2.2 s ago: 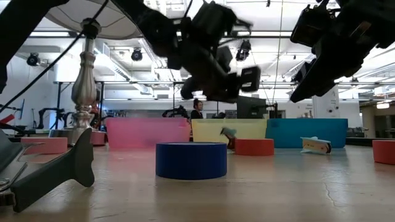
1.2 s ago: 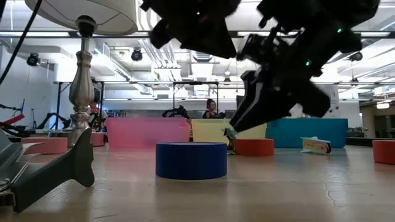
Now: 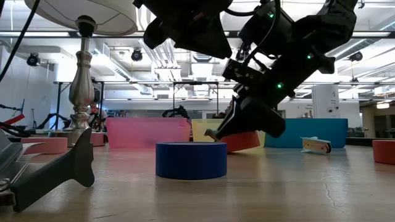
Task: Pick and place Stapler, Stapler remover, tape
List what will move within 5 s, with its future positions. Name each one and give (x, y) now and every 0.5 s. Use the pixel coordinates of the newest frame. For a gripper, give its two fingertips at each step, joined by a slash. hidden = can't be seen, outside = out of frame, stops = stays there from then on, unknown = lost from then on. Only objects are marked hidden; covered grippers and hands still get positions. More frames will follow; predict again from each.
small red and green staple remover: (216, 141) (214, 141) (214, 141) (214, 141) (213, 141) (213, 141) (210, 136) (210, 108) (212, 103) (217, 121) (221, 130)
red tape roll: (240, 141) (239, 141) (251, 146) stops
robot's left gripper: (221, 53)/(226, 52) (221, 53)/(226, 52) (222, 54)/(227, 53) (211, 18)/(214, 16) outside outside (153, 12)/(154, 10) (147, 27)/(148, 26) stops
robot's right gripper: (219, 139)/(219, 136) (220, 138)/(220, 138) (229, 134)/(229, 134) (217, 123)/(216, 120) (219, 130)/(217, 124) (206, 153)/(204, 146) (214, 148)/(214, 147) (213, 109)/(213, 108) (221, 113)/(222, 112) (214, 127)/(215, 127) (215, 134)/(217, 134)

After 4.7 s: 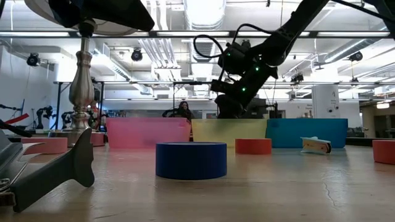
robot's left gripper: (149, 26)/(151, 24) (149, 26)/(151, 24) (149, 26)/(151, 24) (150, 27)/(152, 26) (162, 39)/(164, 38) (167, 44)/(169, 43) (168, 45)/(170, 44) (169, 45)/(170, 44) (169, 45)/(170, 44) (169, 45)/(170, 44) (170, 50)/(172, 49)
robot's right gripper: (214, 131)/(215, 130) (214, 132)/(216, 131) (236, 113)/(237, 111) (284, 114)/(286, 114) (338, 139)/(341, 140) (317, 130)/(320, 132) (316, 137)/(320, 138) (321, 152)/(324, 152) (320, 150)/(320, 150) (268, 104)/(268, 104) (244, 96)/(245, 96)

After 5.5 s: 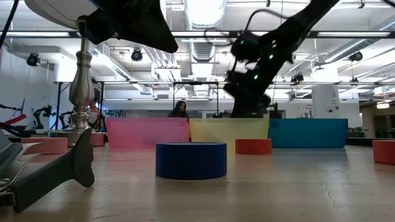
dark grey staple remover: (38, 170) (38, 170) (38, 170) (38, 170) (38, 170) (38, 170) (38, 170) (38, 170) (38, 170) (41, 169) (51, 167)
robot's left gripper: (172, 47)/(174, 46) (172, 47)/(174, 46) (171, 50)/(172, 50) (171, 57)/(173, 55) (126, 30)/(125, 27) (46, 98)/(36, 99) (18, 118)/(4, 119) (82, 125)/(55, 129) (71, 95)/(2, 94) (55, 139)/outside (55, 167)/(9, 181)
robot's right gripper: (232, 120)/(233, 120) (230, 141)/(232, 140) (227, 136)/(231, 134) (216, 110)/(220, 109) (237, 113)/(239, 112) (275, 110)/(273, 110) (288, 105)/(287, 107) (297, 112)/(296, 114) stops

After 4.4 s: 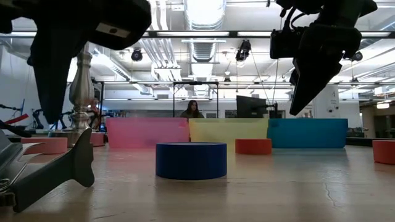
dark grey staple remover: (38, 170) (52, 168) (47, 164) (152, 117) (222, 96) (236, 107) (231, 126) (230, 141) stops
robot's left gripper: (56, 123)/outside (61, 164)/(8, 180) (49, 170)/(23, 179) (161, 114)/(155, 121) (231, 89)/(233, 92) (228, 104)/(232, 105) (221, 106)/(229, 107) (232, 93)/(242, 93) (240, 62)/(249, 60) (225, 46)/(233, 42) (171, 61)/(172, 59)
robot's right gripper: (295, 111)/(294, 113) (296, 111)/(294, 114) (295, 111)/(293, 113) (295, 111)/(293, 113) (321, 112)/(315, 115) (323, 110)/(314, 113) (323, 109)/(313, 113) (318, 107)/(310, 111) (277, 82)/(267, 86) (261, 111)/(254, 111) (256, 139)/(253, 137)

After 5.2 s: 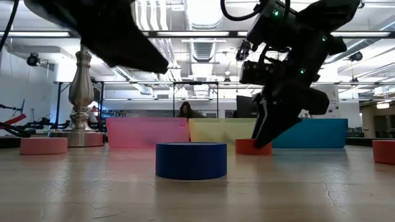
red tape roll: (253, 146) (260, 119) (266, 92) (276, 84) hidden hidden hidden hidden hidden hidden hidden
yellow plastic bin: (228, 133) (228, 133) (228, 133) (228, 133) (228, 133) (223, 133) stops
robot's left gripper: (165, 69)/(166, 64) (151, 82)/(152, 74) (151, 83)/(151, 75) (150, 85)/(152, 76) (151, 85)/(153, 76) (151, 85)/(153, 76) (151, 85)/(153, 76) (160, 66)/(162, 60) (109, 84)/(111, 82) (69, 119)/(73, 123) (49, 138)/(58, 143)
robot's right gripper: (257, 147)/(254, 145) (259, 151)/(257, 149) (276, 119)/(274, 119) (270, 79)/(271, 78) (268, 117)/(270, 117) (263, 135)/(268, 132) (267, 122)/(274, 120) (255, 84)/(259, 86) (264, 74)/(264, 79) (270, 71)/(269, 77) (274, 78)/(273, 84)

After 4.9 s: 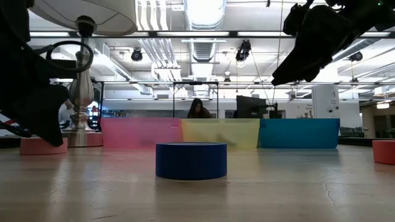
pink tape roll: (44, 146) (44, 146) (107, 66) (151, 14) (167, 4) (172, 0) (170, 0) (170, 0) (171, 0) hidden hidden
robot's left gripper: (51, 135)/(60, 140) (56, 145)/(62, 147) (131, 86)/(132, 84) (163, 7)/outside outside outside outside outside outside outside outside
robot's right gripper: (274, 78)/(273, 84) (275, 78)/(274, 84) (273, 75)/(271, 81) outside/(267, 9) outside outside outside outside outside outside outside

